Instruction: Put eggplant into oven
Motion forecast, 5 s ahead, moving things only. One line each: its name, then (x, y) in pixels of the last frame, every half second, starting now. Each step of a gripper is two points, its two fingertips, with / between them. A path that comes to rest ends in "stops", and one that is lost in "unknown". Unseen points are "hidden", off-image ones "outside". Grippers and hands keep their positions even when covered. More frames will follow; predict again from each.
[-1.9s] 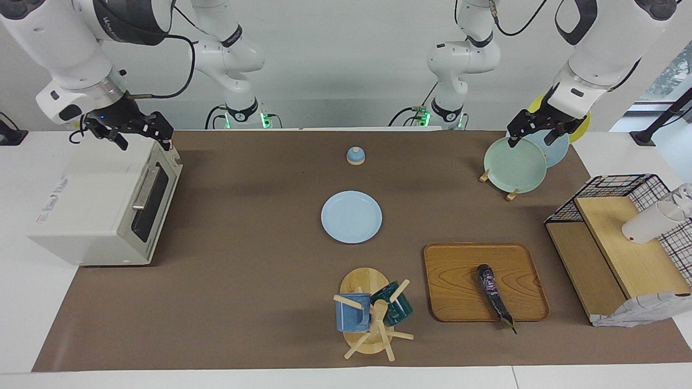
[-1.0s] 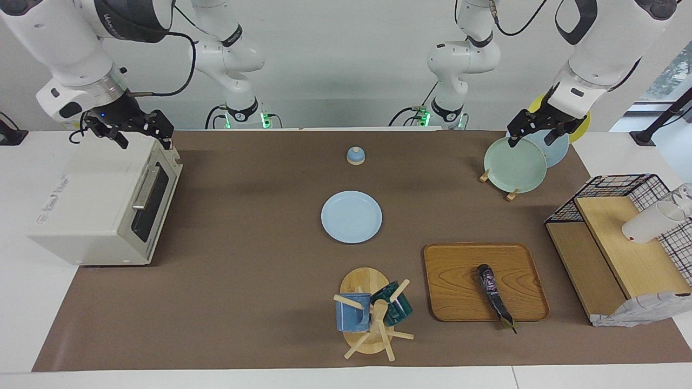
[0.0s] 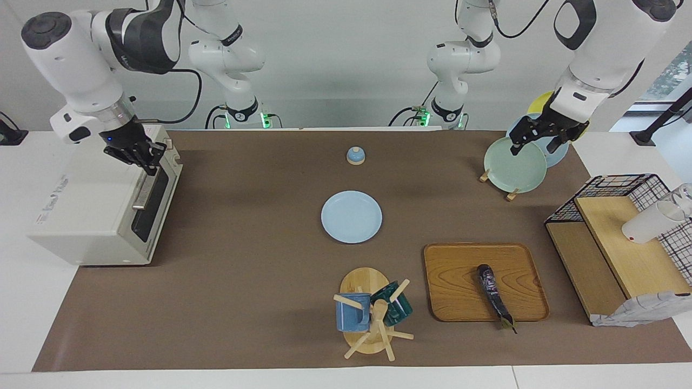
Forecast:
dark purple eggplant: (494, 295) (494, 295) (494, 295) (494, 295) (494, 295) (494, 295) (494, 295) (481, 261) (425, 220) (362, 210) (350, 213)
oven door with glass window: (151, 202) (151, 202) (152, 202) (152, 202) (173, 209) (183, 214) (187, 217) stops
robot's left gripper: (516, 154)/(550, 152) (512, 192)/(545, 189) (505, 239)/(535, 234) (488, 258)/(517, 253) (474, 273)/(503, 268) (468, 274)/(497, 270) (476, 276)/(489, 274) (469, 239)/(483, 238) (379, 190)/(392, 190) (342, 190)/(354, 190) (340, 200)/(353, 201)
robot's right gripper: (149, 175)/(149, 175) (136, 185)/(137, 185) (142, 190)/(142, 190) (156, 193)/(156, 193) (197, 215)/(197, 215) (212, 226)/(213, 226) (215, 229)/(215, 229) (216, 230)/(216, 230) (217, 230)/(217, 230) (226, 228)/(233, 227) (220, 214)/(235, 213)

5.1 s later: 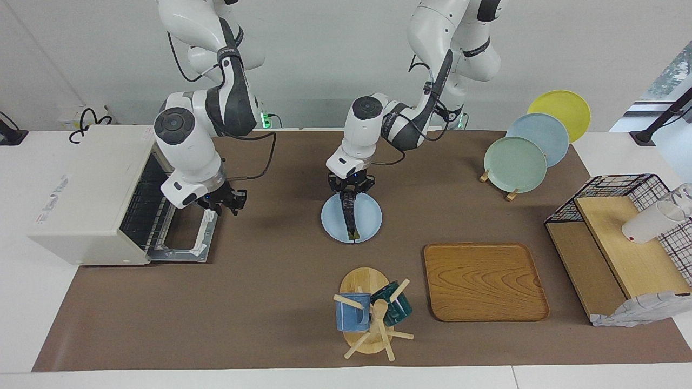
dark purple eggplant: (349, 214) (349, 216) (349, 216) (349, 216) (349, 216) (348, 216) (344, 213) (337, 204) (280, 199) (168, 205) (145, 211)
light blue plate: (351, 217) (351, 217) (351, 217) (351, 217) (351, 217) (351, 217) (347, 214) (339, 206) (284, 200) (174, 204) (151, 211)
robot's left gripper: (339, 200)/(356, 201) (386, 196)/(417, 195) (483, 191)/(515, 188) (504, 159)/(537, 158) (499, 147)/(531, 146) (518, 149)/(553, 147) stops
robot's right gripper: (225, 211)/(240, 210) (274, 204)/(289, 204) (364, 195)/(380, 196) (372, 208)/(390, 206) (369, 210)/(381, 208) (367, 210)/(378, 209) (372, 208)/(376, 207) (359, 199)/(360, 199) (272, 200)/(273, 200) (205, 205)/(206, 205) (183, 208)/(184, 208)

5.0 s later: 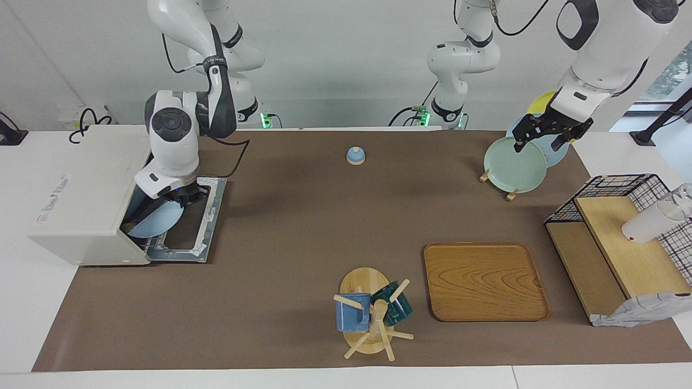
light blue plate: (151, 211) (152, 211) (151, 210) (150, 210) (150, 210) (150, 209) (141, 206) (134, 205) stops
oven door with glass window: (188, 218) (188, 218) (188, 218) (188, 218) (188, 218) (188, 218) (180, 212) (164, 204) (152, 202) stops
robot's right gripper: (183, 208)/(184, 208) (174, 208)/(183, 208) (201, 209)/(201, 209) (219, 225)/(219, 225) (222, 229)/(222, 230) (216, 229)/(216, 229) (204, 218)/(204, 218) (168, 202)/(168, 202) (142, 197)/(142, 197) (140, 182)/(141, 182) (130, 173)/(159, 172)

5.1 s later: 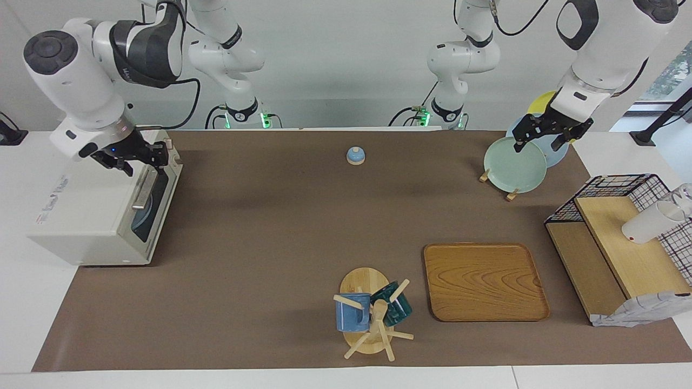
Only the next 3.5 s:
robot's right gripper: (127, 170)/(164, 168) (133, 160)/(175, 158) (131, 158)/(172, 157) (128, 155)/(169, 155) (130, 155)/(171, 155) (125, 154)/(166, 155) (129, 155)/(170, 155) (137, 154)/(177, 154)

